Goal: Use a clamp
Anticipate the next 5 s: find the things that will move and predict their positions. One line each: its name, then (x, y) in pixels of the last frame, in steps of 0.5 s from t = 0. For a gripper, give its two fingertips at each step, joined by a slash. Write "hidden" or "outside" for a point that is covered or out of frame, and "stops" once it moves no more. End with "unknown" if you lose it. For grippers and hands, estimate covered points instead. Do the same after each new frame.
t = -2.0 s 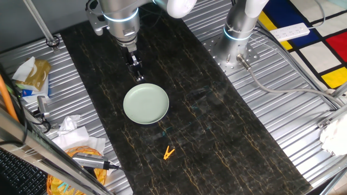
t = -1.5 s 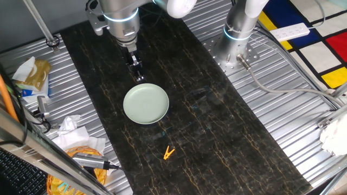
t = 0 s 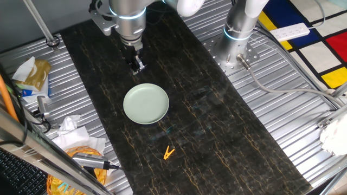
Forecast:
gripper: (134, 73)/(134, 73) (136, 76)/(136, 76) (140, 81)/(140, 81) (142, 84)/(142, 84) stops

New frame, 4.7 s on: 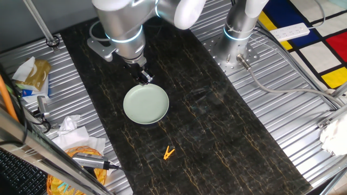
gripper: (143, 84)/(143, 84) (142, 84)/(142, 84) (143, 83)/(143, 83) (143, 84)/(143, 84) (149, 93)/(149, 93) (156, 102)/(156, 102) (161, 109)/(161, 109) stops

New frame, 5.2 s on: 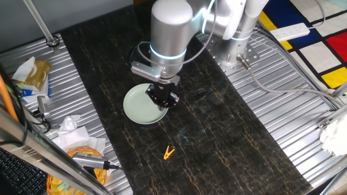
gripper: (161, 109)/(161, 109) (162, 110)/(162, 110) (167, 114)/(167, 114) (174, 123)/(174, 123) (182, 131)/(181, 131) (187, 141)/(183, 138) stops

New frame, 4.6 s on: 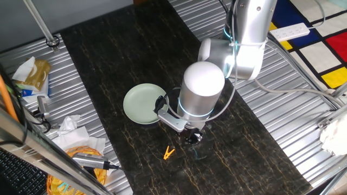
gripper: (187, 141)/(183, 139) (189, 142)/(182, 138) (193, 144)/(182, 137) (190, 146)/(178, 139) (183, 145)/(170, 137) (192, 144)/(179, 137) (186, 152)/(176, 145) (181, 152)/(169, 143) (179, 152)/(170, 146) stops

